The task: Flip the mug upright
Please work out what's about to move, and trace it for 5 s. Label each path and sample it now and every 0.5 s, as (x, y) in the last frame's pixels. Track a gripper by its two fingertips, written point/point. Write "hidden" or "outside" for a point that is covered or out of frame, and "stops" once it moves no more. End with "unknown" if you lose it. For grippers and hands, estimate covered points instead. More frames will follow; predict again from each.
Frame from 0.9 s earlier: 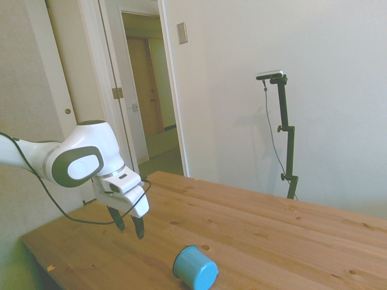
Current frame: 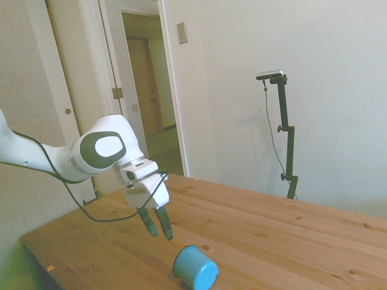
gripper: (169, 237)/(155, 234) (174, 234)/(164, 236) (179, 232)/(172, 237) (182, 236)/(175, 245) (188, 246)/(181, 256) (194, 249)/(188, 259) (197, 250)/(192, 261) (201, 253)/(196, 264) (201, 254)/(196, 264) (200, 257)/(198, 261) (199, 257)/(199, 258)

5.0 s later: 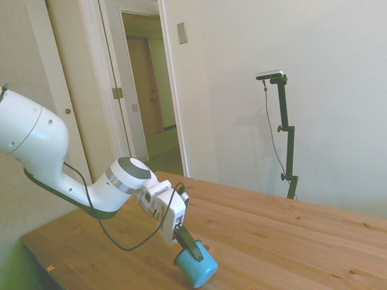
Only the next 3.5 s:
blue enamel mug: (196, 264) (193, 254) (183, 246) (172, 237) (173, 231) (175, 225) stops
gripper: (199, 257)/(199, 258) (198, 251)/(198, 251) (188, 237)/(188, 237) (181, 236)/(181, 236) (184, 224)/(184, 224) (184, 223)/(184, 223) (183, 227)/(183, 227) (185, 227)/(180, 225)

